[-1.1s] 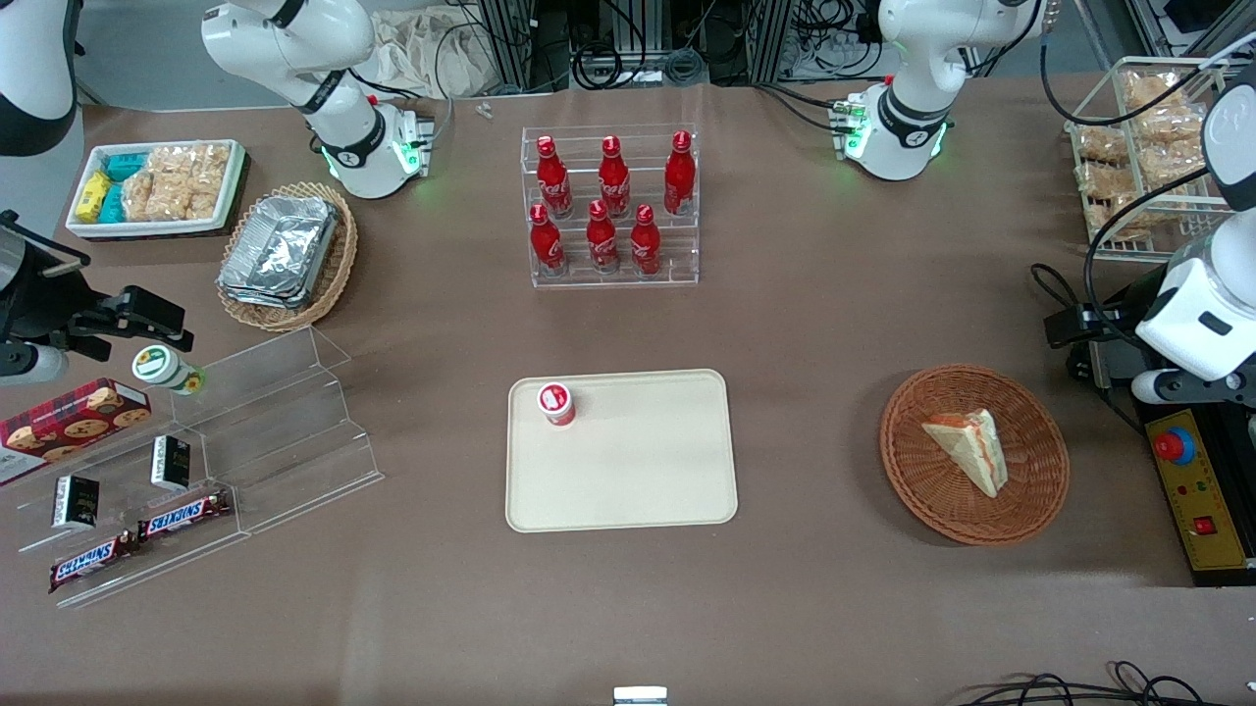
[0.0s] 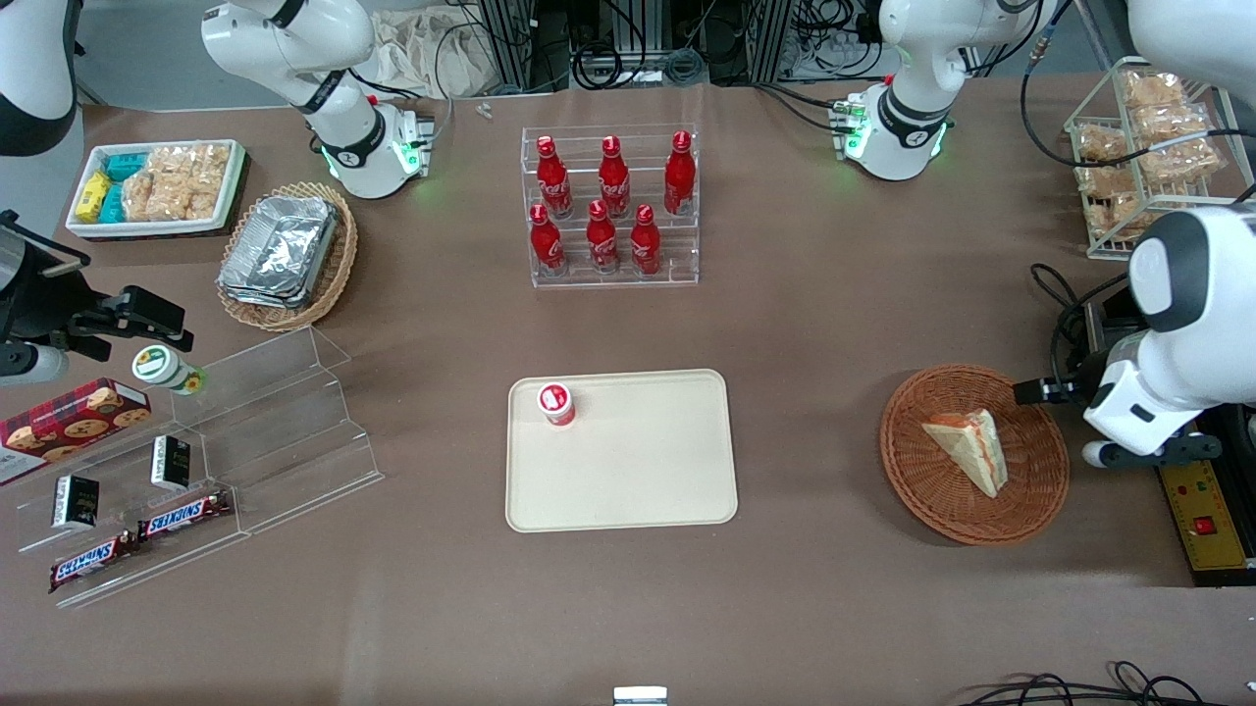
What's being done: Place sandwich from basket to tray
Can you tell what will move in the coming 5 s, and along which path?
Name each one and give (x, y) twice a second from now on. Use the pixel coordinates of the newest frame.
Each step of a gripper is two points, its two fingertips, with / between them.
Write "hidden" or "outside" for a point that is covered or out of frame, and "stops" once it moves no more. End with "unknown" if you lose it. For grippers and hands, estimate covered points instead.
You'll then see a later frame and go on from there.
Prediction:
triangular sandwich: (971, 447) (971, 447) (971, 447) (971, 447) (971, 447) (977, 449) (1013, 406) (989, 376) (900, 374) (832, 386) hidden
gripper: (1020, 399)/(1085, 391) (992, 414)/(1048, 401) (978, 445)/(1023, 416) (962, 454)/(1003, 422) (961, 451)/(995, 423) (974, 444)/(986, 433) (1019, 400)/(1026, 394) (1002, 360)/(1012, 355) (908, 340)/(919, 338) (799, 382)/(809, 381) (720, 412)/(729, 411)

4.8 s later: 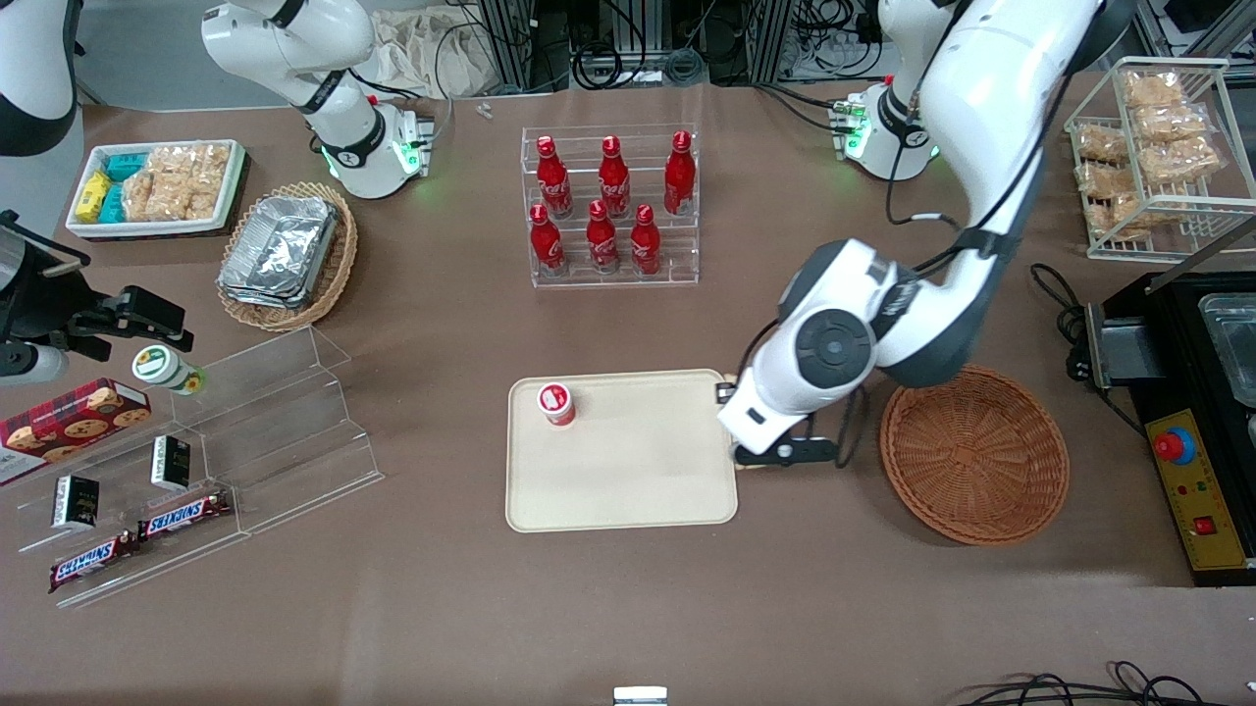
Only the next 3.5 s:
gripper: (751, 403)/(760, 403) (707, 418)/(716, 417) (707, 418)/(716, 417) (716, 422)/(761, 416) (804, 394)/(867, 392) (944, 371)/(1015, 369) (1017, 366)/(1091, 356) (1055, 366)/(1131, 357)

